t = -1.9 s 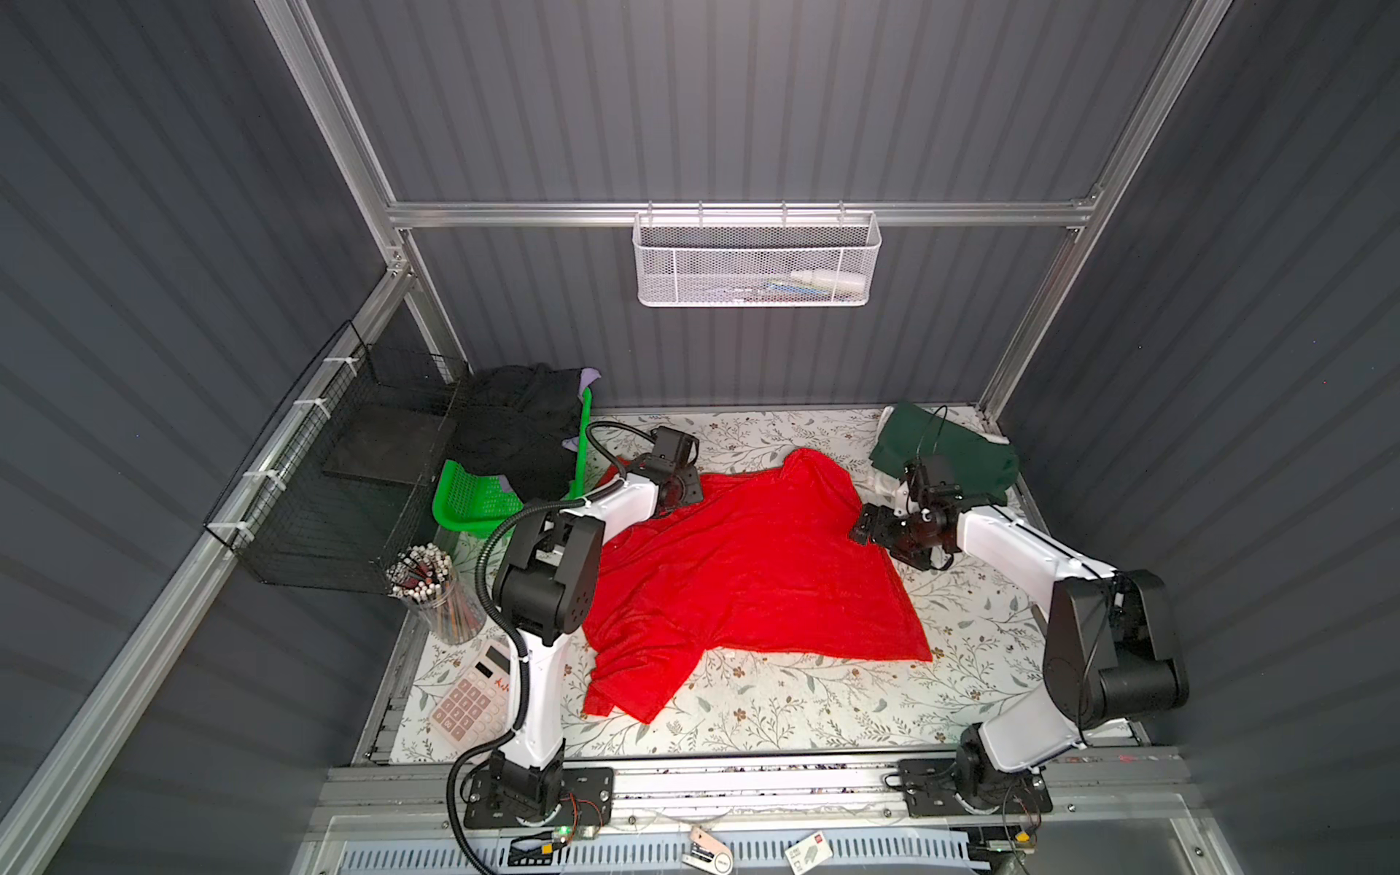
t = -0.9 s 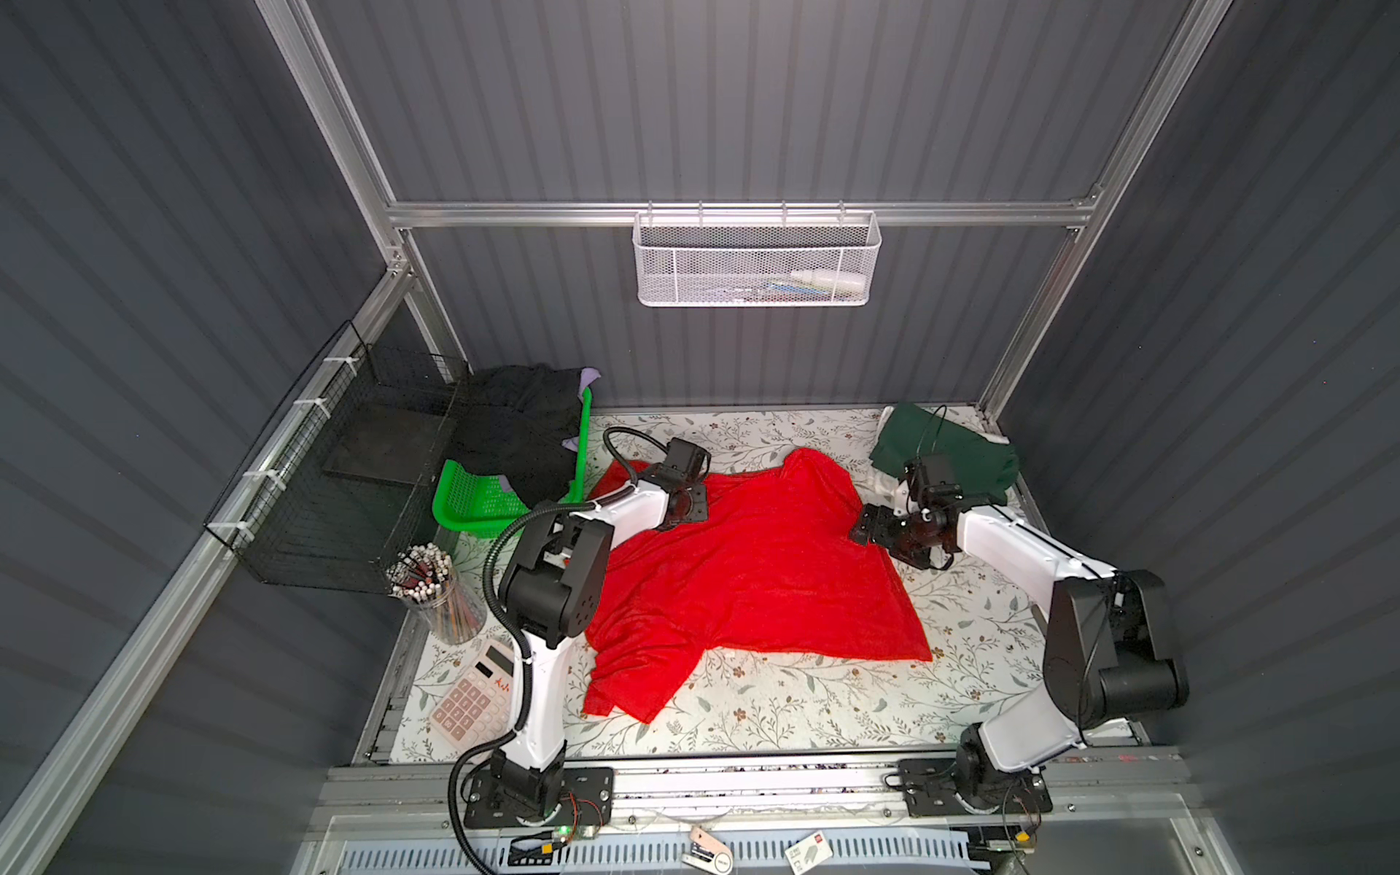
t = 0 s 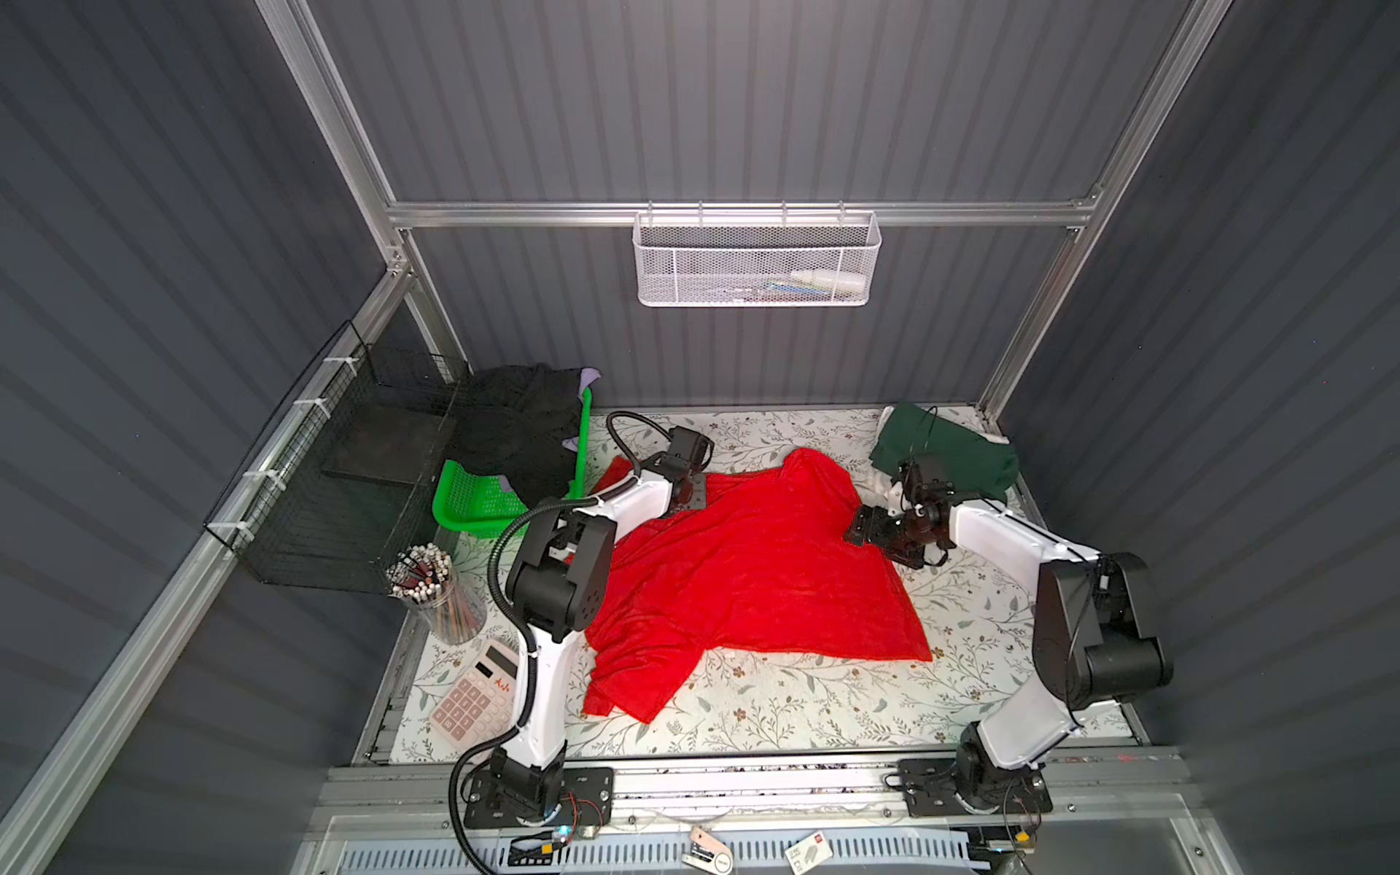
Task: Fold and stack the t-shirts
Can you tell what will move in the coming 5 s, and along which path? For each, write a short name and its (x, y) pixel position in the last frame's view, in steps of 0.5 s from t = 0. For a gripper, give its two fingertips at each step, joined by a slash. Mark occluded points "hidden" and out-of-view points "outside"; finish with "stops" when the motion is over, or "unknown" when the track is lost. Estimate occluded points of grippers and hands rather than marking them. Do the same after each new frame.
robot's left gripper: (682, 494)/(683, 494) (678, 477)/(678, 477) (673, 472)/(673, 472) (683, 501)/(684, 501) (688, 502)/(688, 502) (684, 509)/(684, 509) (678, 524)/(679, 524) stops
robot's right gripper: (845, 537)/(884, 554) (839, 499)/(877, 512) (808, 453)/(840, 465) (753, 459)/(787, 463) (779, 475)/(800, 476) (795, 474)/(810, 475) (802, 476)/(807, 476) (816, 468)/(834, 471) (827, 466)/(850, 469) (825, 472)/(827, 472) (848, 458)/(849, 458)

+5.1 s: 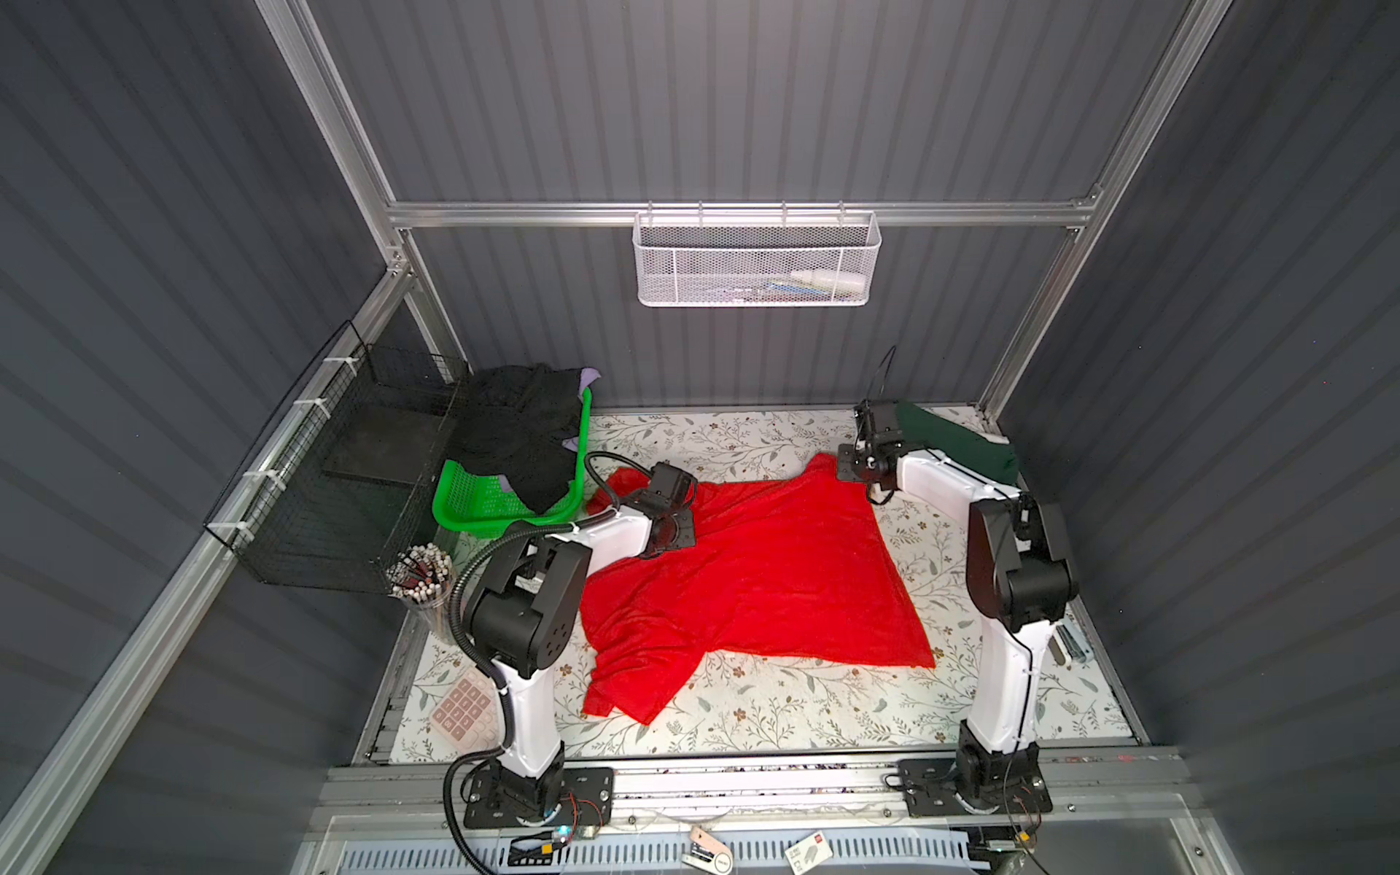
robot's right gripper: (851, 464)/(852, 464) (851, 483)/(871, 486) (804, 465)/(832, 467) (811, 481)/(830, 481) (830, 479)/(832, 479) (846, 468)/(849, 468) (852, 538)/(862, 540) (831, 530)/(865, 537) (802, 506)/(831, 509) (822, 512)/(833, 512) (831, 512)/(832, 512)

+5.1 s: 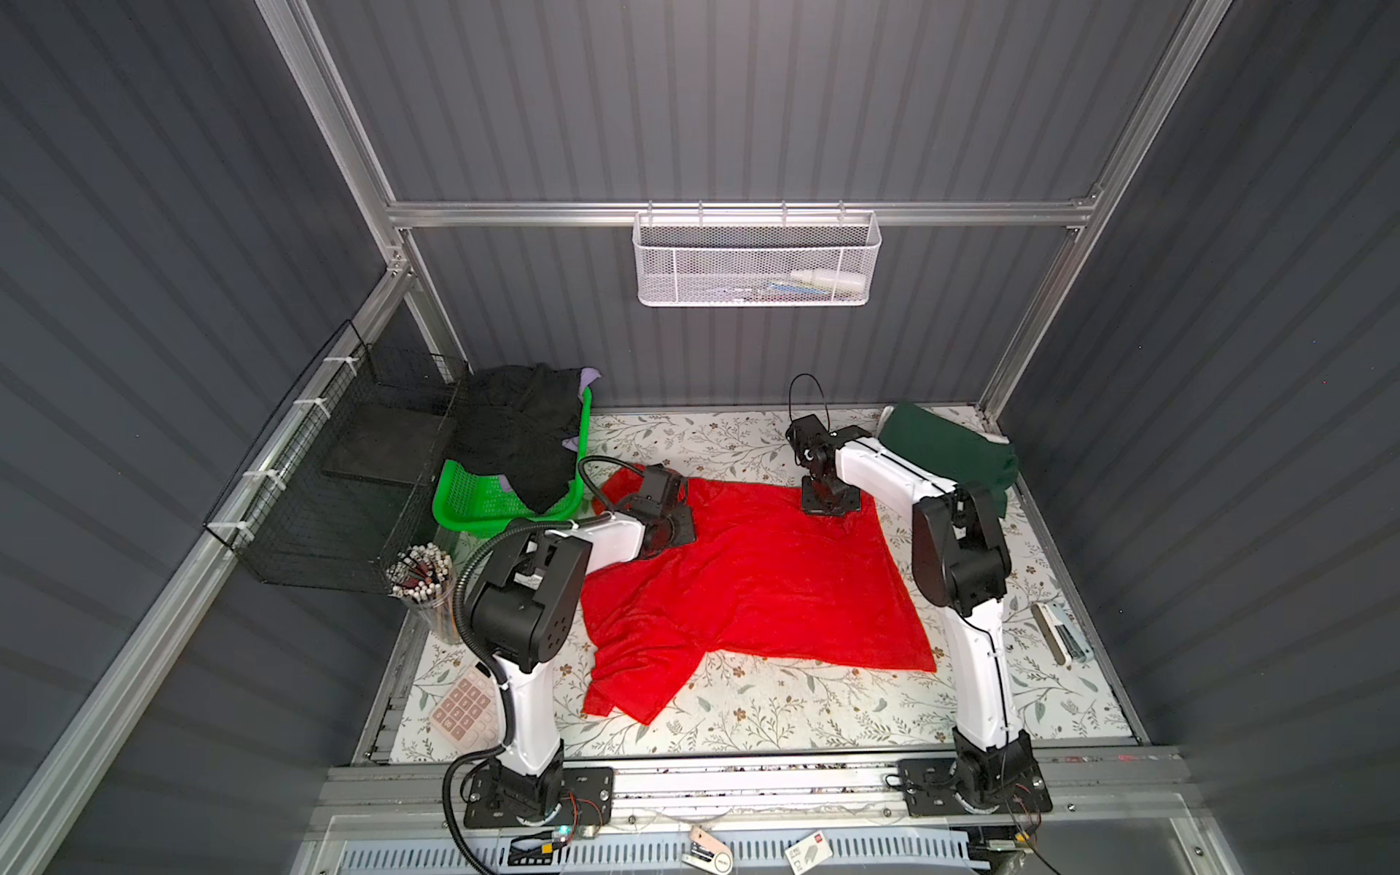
robot's left gripper: (679, 528)/(680, 528) (671, 495)/(672, 495) (670, 445)/(671, 445) (668, 462)/(669, 462) (664, 472)/(664, 472) (672, 502)/(672, 502) (663, 510)/(664, 510) (650, 517)/(669, 512) (628, 514)/(667, 504) (614, 521)/(645, 511) (644, 503)/(664, 496)
robot's right gripper: (831, 512)/(832, 512) (853, 480)/(854, 480) (859, 430)/(860, 430) (855, 444)/(856, 444) (889, 463)/(890, 463) (893, 477)/(893, 477) (896, 488)/(897, 489) (896, 495)/(908, 504) (879, 513)/(896, 527) (860, 525)/(878, 539) (858, 523)/(876, 537)

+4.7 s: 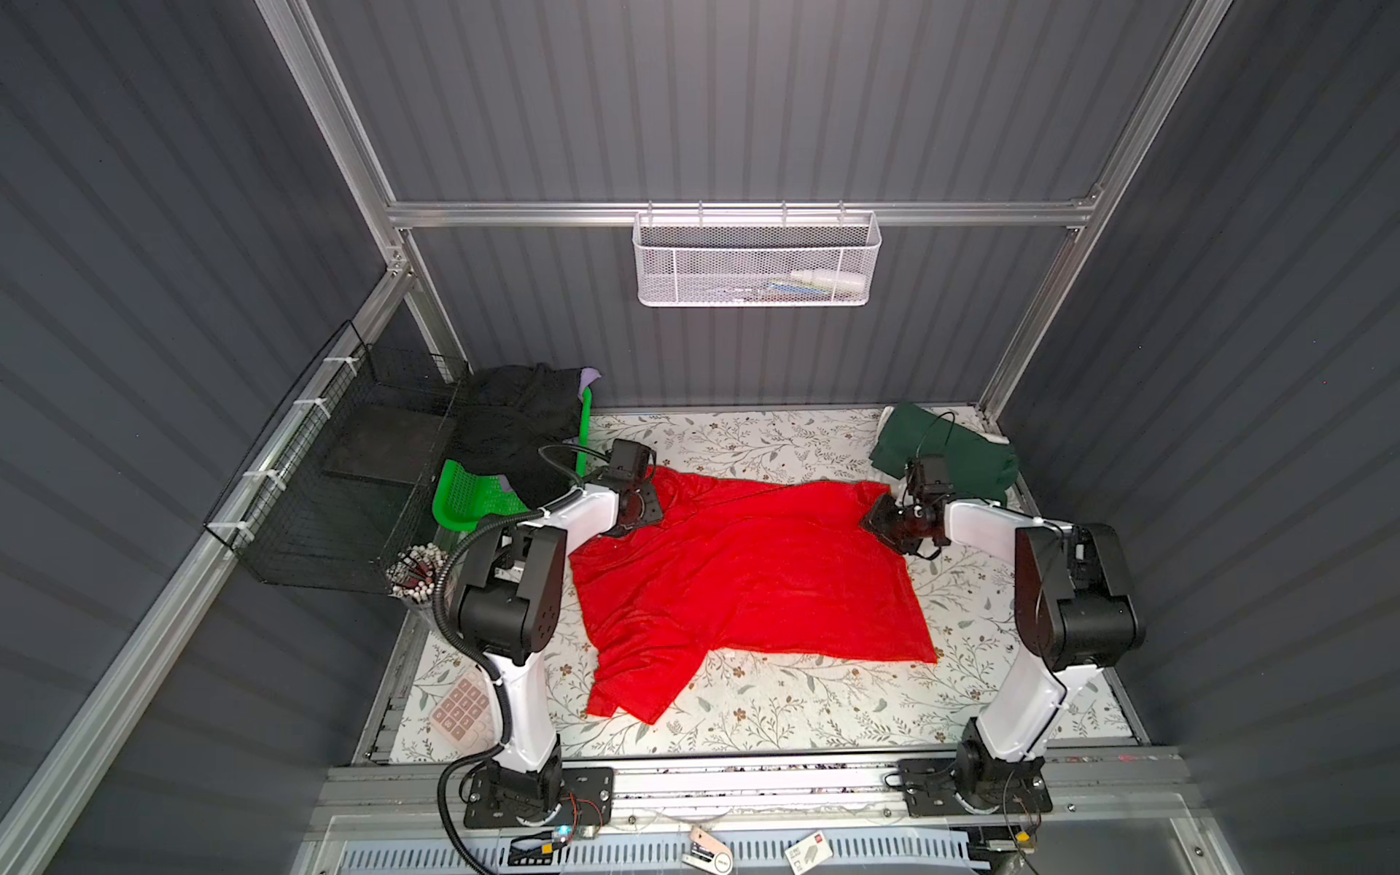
robot's left gripper: (629, 518)/(653, 510) (651, 494)/(670, 488) (662, 486)/(682, 480) (624, 470)/(670, 466) (612, 489)/(639, 484) (619, 499)/(638, 494) (630, 500)/(632, 500) (625, 480)/(626, 480) stops
robot's right gripper: (859, 523)/(876, 536) (858, 523)/(875, 537) (858, 523)/(876, 536) (836, 503)/(877, 525) (822, 502)/(865, 523) (825, 505)/(869, 525) (828, 505)/(871, 527) (831, 507)/(875, 529) (830, 507)/(874, 529) (828, 508)/(872, 529) (808, 513)/(855, 529)

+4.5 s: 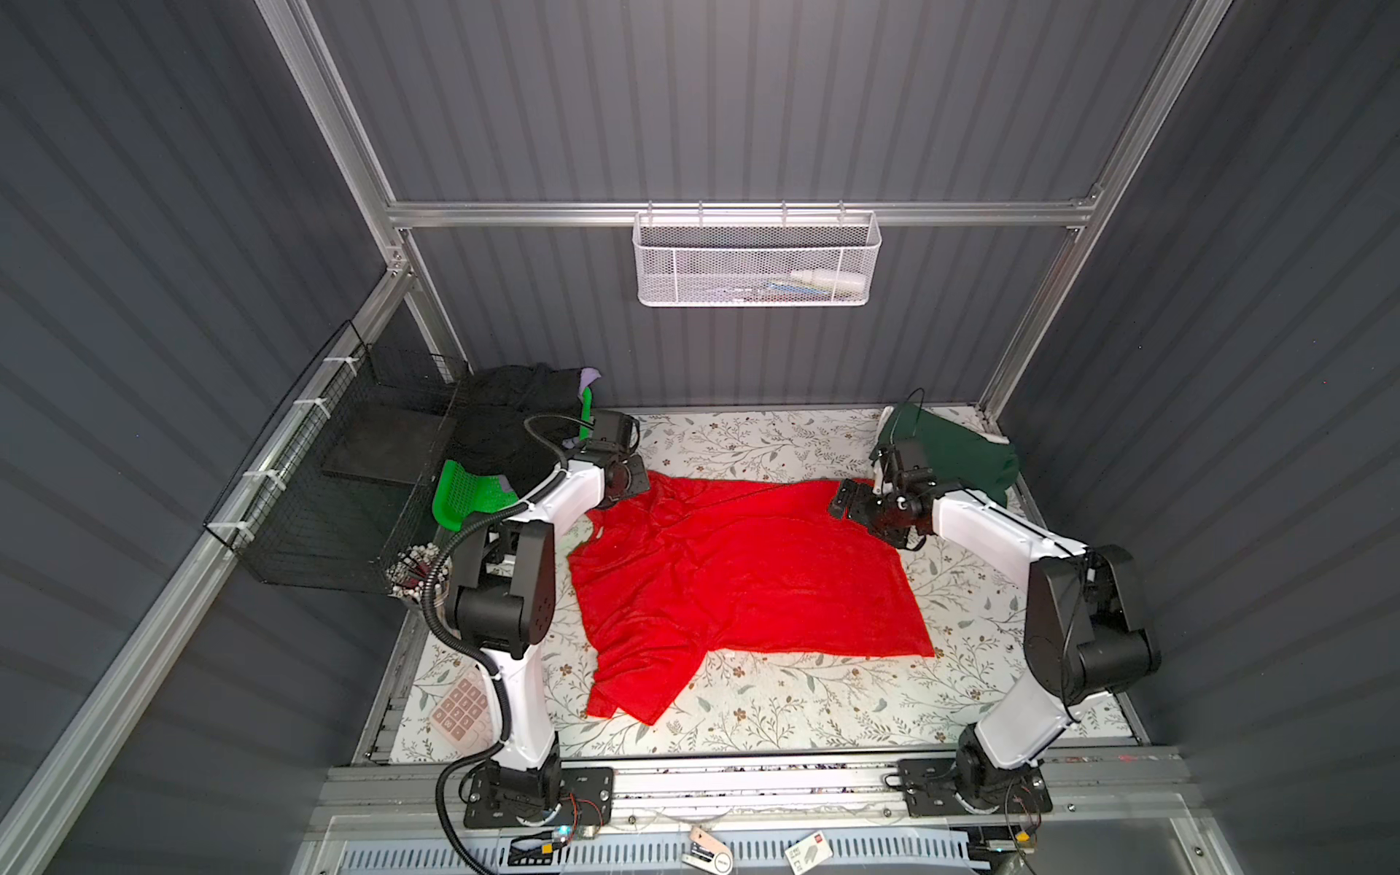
robot's left gripper: (627, 484)/(628, 484) (627, 481)/(628, 481) (618, 463)/(619, 463) (628, 474)/(629, 474) (619, 493)/(620, 493) (577, 533)/(592, 526) (613, 530)/(634, 527) (629, 554)/(647, 552) (641, 547)/(645, 546) (642, 536)/(643, 536) (645, 536)/(646, 536)
robot's right gripper: (828, 508)/(872, 529) (808, 513)/(855, 529) (779, 519)/(823, 529) (752, 525)/(790, 533) (751, 524)/(789, 532) (750, 525)/(787, 534) (758, 529)/(796, 539) (769, 528)/(807, 539) stops

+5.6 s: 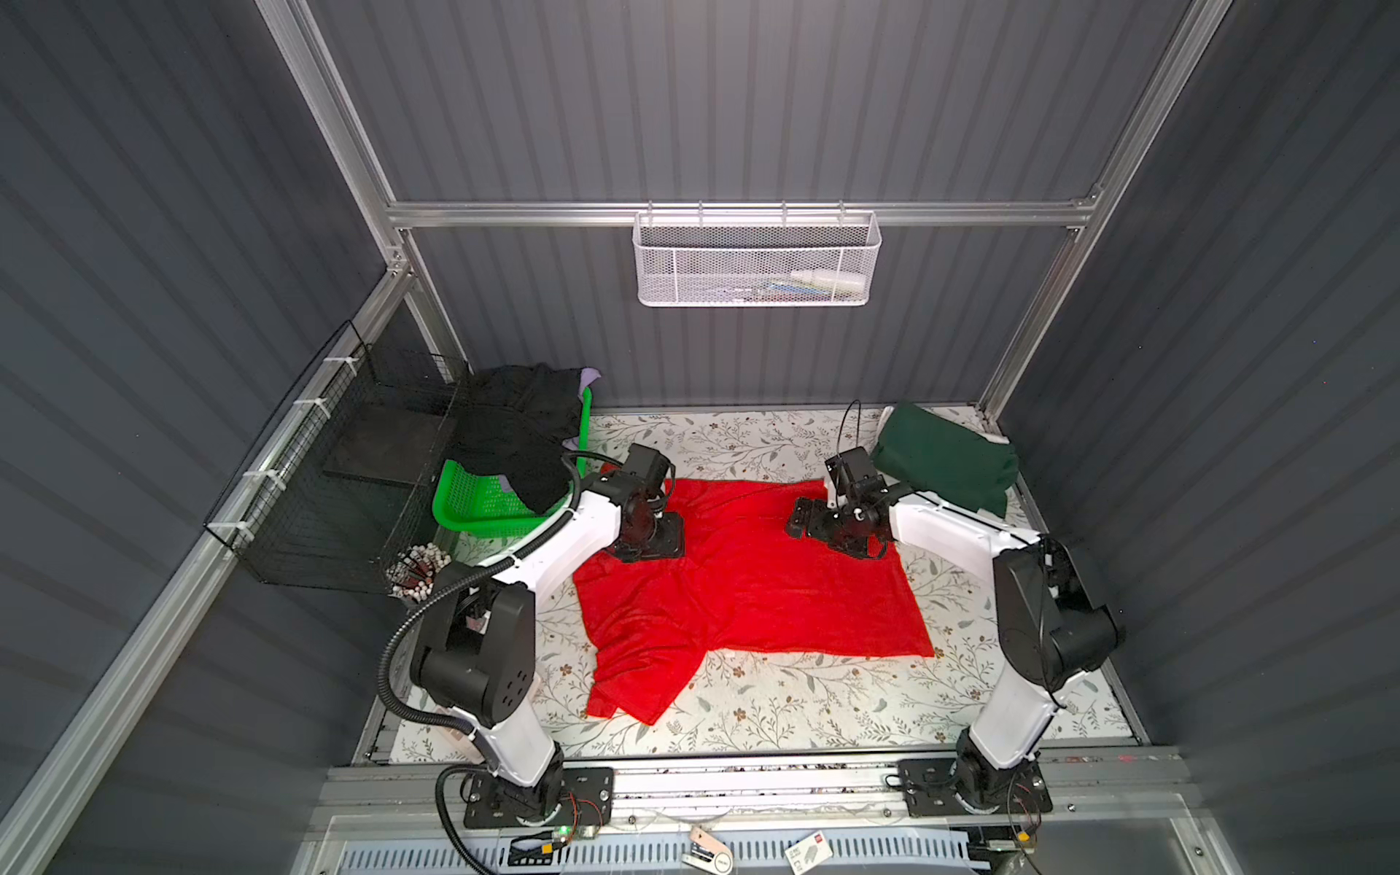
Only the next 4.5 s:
robot's left gripper: (651, 553)/(682, 550) (596, 580)/(652, 573) (589, 641)/(645, 627) (593, 662)/(640, 642) (602, 673)/(647, 656) (608, 681)/(633, 671) (621, 677)/(622, 677) (633, 643)/(634, 643) (640, 624)/(641, 623) (637, 592)/(638, 592)
robot's right gripper: (786, 528)/(831, 544) (876, 564)/(929, 593) (909, 625)/(948, 657) (903, 642)/(935, 671) (900, 634)/(927, 660) (915, 645)/(929, 658) (921, 651)/(922, 651) (917, 638)/(918, 639) (914, 609)/(915, 610) (908, 594)/(909, 595)

